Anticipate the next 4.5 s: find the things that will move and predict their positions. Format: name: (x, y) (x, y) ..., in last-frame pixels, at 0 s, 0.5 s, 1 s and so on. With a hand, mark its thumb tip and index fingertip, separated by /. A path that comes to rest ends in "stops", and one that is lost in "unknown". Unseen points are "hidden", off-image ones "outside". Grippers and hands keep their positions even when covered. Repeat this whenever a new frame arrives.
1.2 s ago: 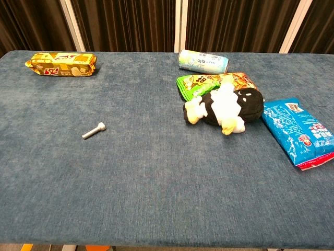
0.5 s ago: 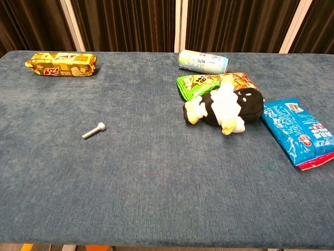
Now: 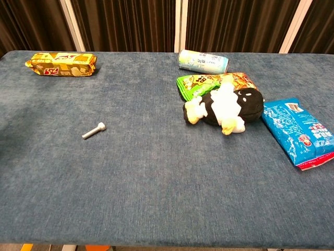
silver metal bolt: (94, 131) (94, 131) (94, 131) (94, 130) (94, 128) (93, 123) (92, 119) (95, 113) (99, 111) (100, 113)
left robot hand: outside (63, 133)/(74, 105) (85, 140)/(91, 118) (90, 139)/(94, 123) (88, 135)/(90, 124) (86, 128)/(87, 121) (85, 120)/(86, 115) (88, 111)/(90, 106) (94, 108)/(96, 104) (97, 110)/(101, 105)

